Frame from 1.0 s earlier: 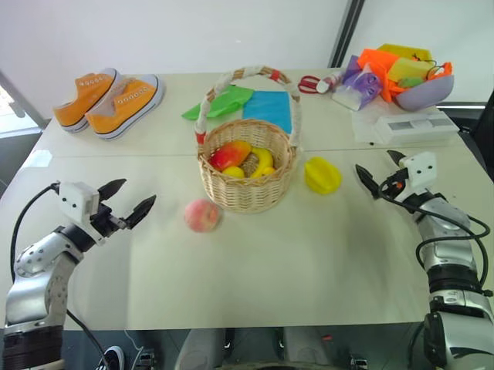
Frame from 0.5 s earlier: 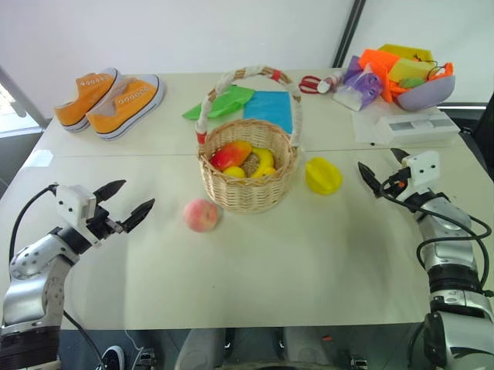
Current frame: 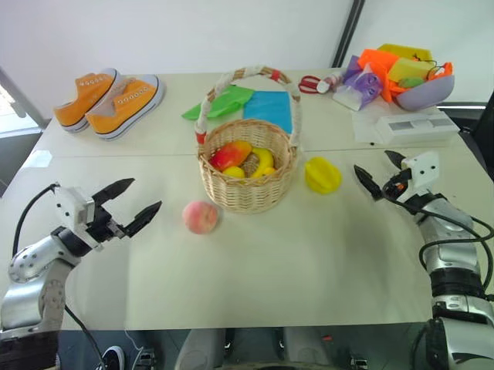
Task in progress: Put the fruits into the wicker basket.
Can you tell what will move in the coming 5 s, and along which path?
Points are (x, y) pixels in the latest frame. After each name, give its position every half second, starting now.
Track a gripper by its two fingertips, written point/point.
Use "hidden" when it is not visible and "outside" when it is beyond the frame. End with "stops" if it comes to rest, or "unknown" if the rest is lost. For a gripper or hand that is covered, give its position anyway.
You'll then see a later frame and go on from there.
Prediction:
yellow starfruit: (323, 175) (323, 175) (323, 173) (324, 171) (307, 166) (268, 148) (261, 155) (263, 155) stops
pink peach: (201, 216) (201, 216) (201, 216) (201, 216) (201, 216) (201, 216) (201, 216) (212, 195) (226, 168) (239, 142) (245, 158)
left gripper: (135, 179)/(162, 201) (195, 196)/(213, 235) (186, 191)/(206, 227) (177, 186)/(199, 219) (165, 181)/(191, 210) (172, 186)/(198, 214) (189, 194)/(213, 219) (202, 176)/(227, 197) (214, 152)/(242, 170) (225, 129)/(257, 143) (238, 138)/(266, 160)
right gripper: (354, 164)/(384, 150) (316, 177)/(340, 161) (314, 183)/(335, 164) (311, 189)/(329, 167) (293, 190)/(308, 167) (241, 155)/(262, 129) (310, 242)/(312, 197) (311, 231)/(318, 187) (309, 206)/(322, 165) (306, 181)/(326, 143) (304, 169)/(329, 135)

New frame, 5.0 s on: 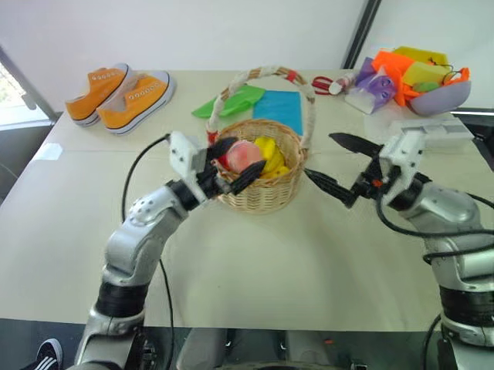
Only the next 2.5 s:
yellow starfruit: (266, 155) (263, 155) (321, 158) (394, 163) (445, 187) (443, 189)
pink peach: (245, 158) (235, 153) (293, 150) (366, 146) (413, 167) (418, 166)
wicker fruit basket: (249, 154) (249, 154) (314, 156) (396, 158) (433, 183) (431, 184)
left gripper: (238, 138)/(266, 160) (164, 163)/(191, 190) (192, 161)/(215, 188) (230, 156)/(249, 185) (255, 173)/(267, 205) (249, 170)/(262, 200)
right gripper: (304, 169)/(329, 135) (287, 126)/(318, 110) (357, 132)/(385, 120) (449, 141)/(474, 133) outside (491, 155)/(492, 158)

